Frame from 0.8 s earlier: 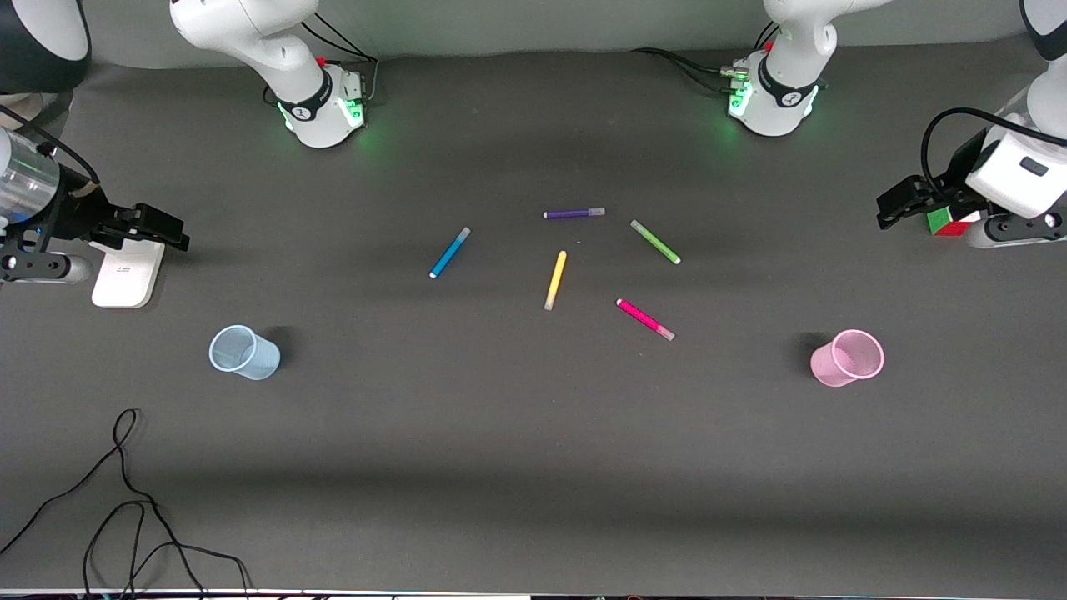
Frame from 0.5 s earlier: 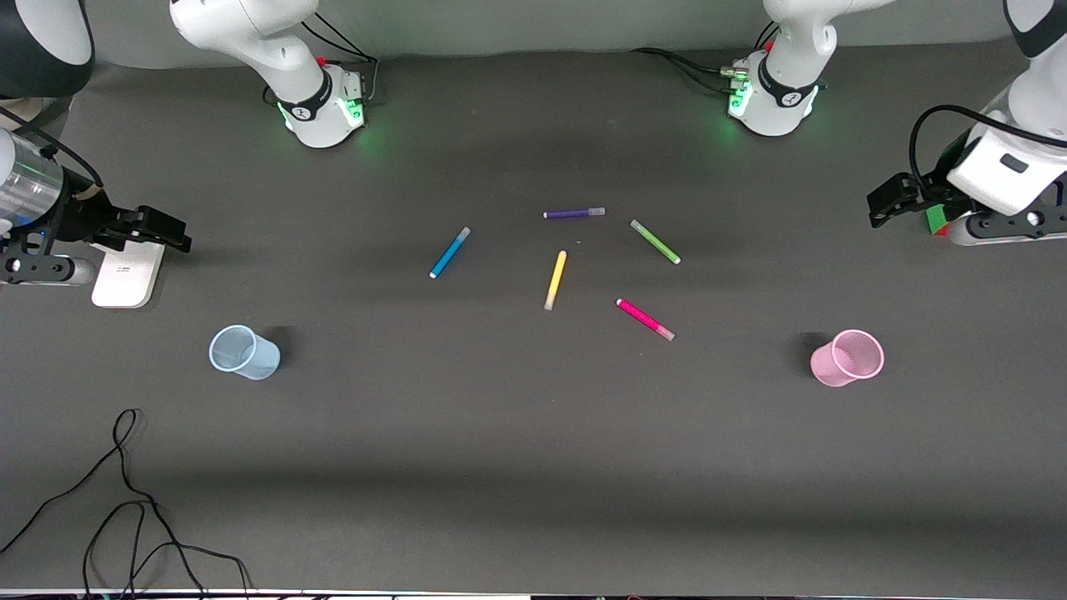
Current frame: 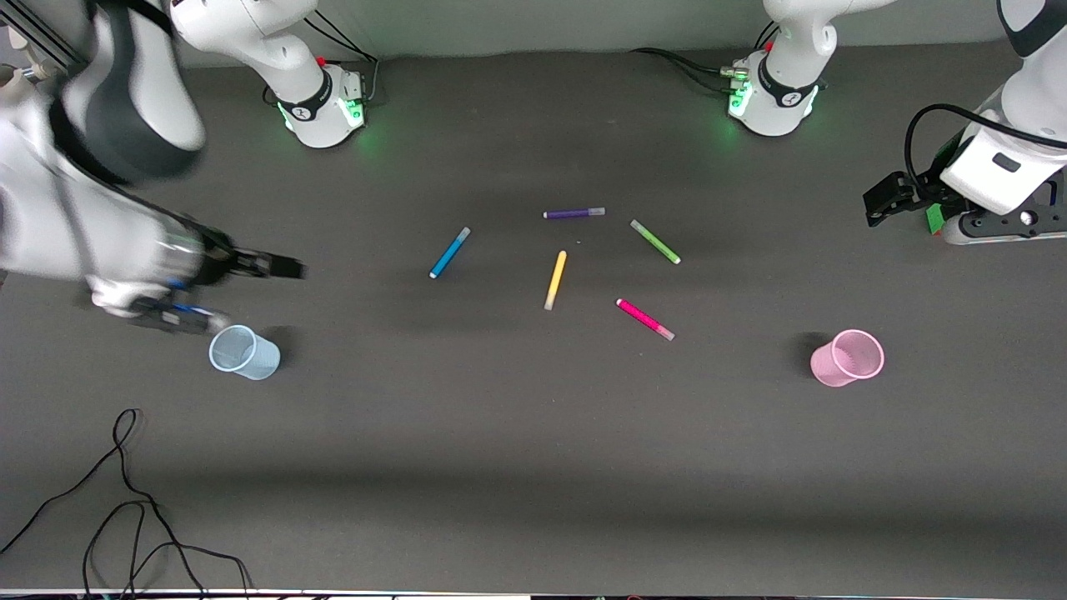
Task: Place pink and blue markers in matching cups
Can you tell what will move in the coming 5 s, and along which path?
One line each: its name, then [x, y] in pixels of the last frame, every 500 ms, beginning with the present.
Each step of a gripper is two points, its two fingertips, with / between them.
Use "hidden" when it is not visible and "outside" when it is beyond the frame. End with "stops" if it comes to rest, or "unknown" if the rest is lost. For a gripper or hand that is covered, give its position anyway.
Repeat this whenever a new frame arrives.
blue marker: [450, 253] [450, 253] [450, 253] [433, 261] [413, 269] [362, 289] [249, 329] [199, 354] [205, 357] [227, 361] [242, 358]
pink marker: [645, 320] [645, 320] [645, 320] [645, 320] [645, 320] [645, 320] [645, 320] [645, 320] [643, 322] [689, 319] [802, 320]
robot's left gripper: [872, 222]/[941, 216] [867, 243]/[933, 238] [865, 298]/[924, 291] [829, 320]/[879, 310] [739, 323]/[784, 305] [660, 329]/[695, 301] [643, 341]/[669, 312] [630, 335]/[648, 314] [636, 329]/[641, 322] [683, 328]/[689, 321] [806, 326]/[811, 318]
robot's right gripper: [252, 266]/[301, 270] [377, 265]/[416, 281] [423, 254]/[455, 274] [429, 259]/[450, 272] [433, 266]/[439, 270] [333, 296]/[341, 299] [213, 337]/[222, 338] [178, 369]/[189, 368] [185, 368]/[195, 368] [189, 367]/[204, 367] [170, 365]/[220, 363]

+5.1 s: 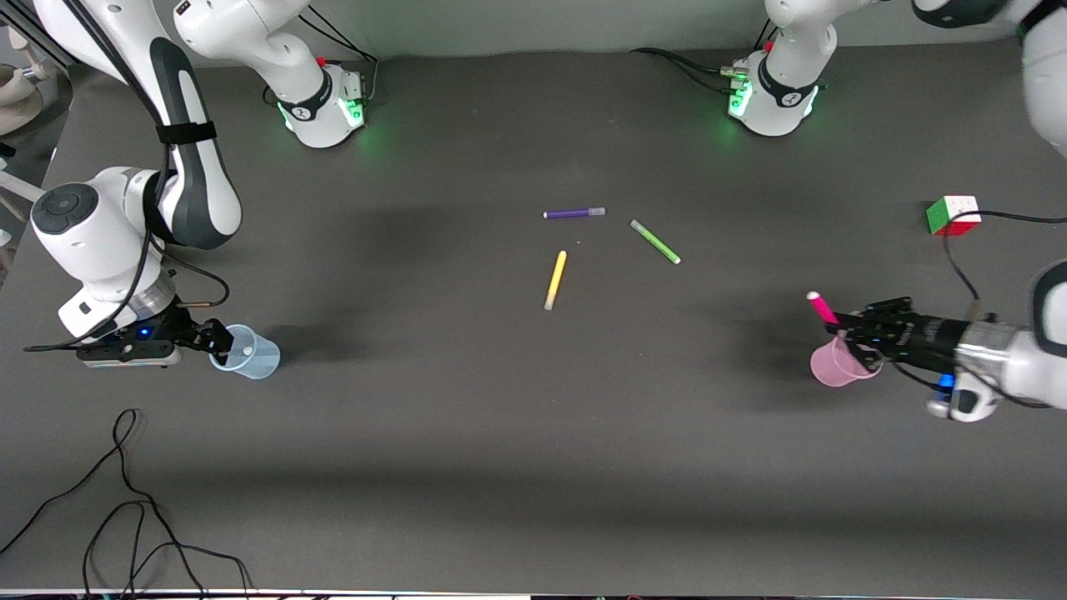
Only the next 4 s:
pink marker: [830, 320] [850, 334] [862, 333] [857, 335] [854, 350] [848, 359] stops
robot's left gripper: [825, 327]/[830, 319] [848, 343]/[851, 336] [859, 340]/[861, 332] [855, 340]/[856, 333] [855, 348]/[857, 326] [882, 352]/[897, 320] [893, 306]/[943, 284] [882, 260]/[944, 242] [892, 253]/[959, 239]
robot's right gripper: [169, 363]/[222, 361] [164, 350]/[217, 346] [127, 317]/[186, 309] [122, 271]/[181, 264] [113, 249]/[173, 244] [128, 255]/[187, 249] [130, 263]/[189, 258] [135, 269]/[195, 262] [140, 271]/[199, 265]

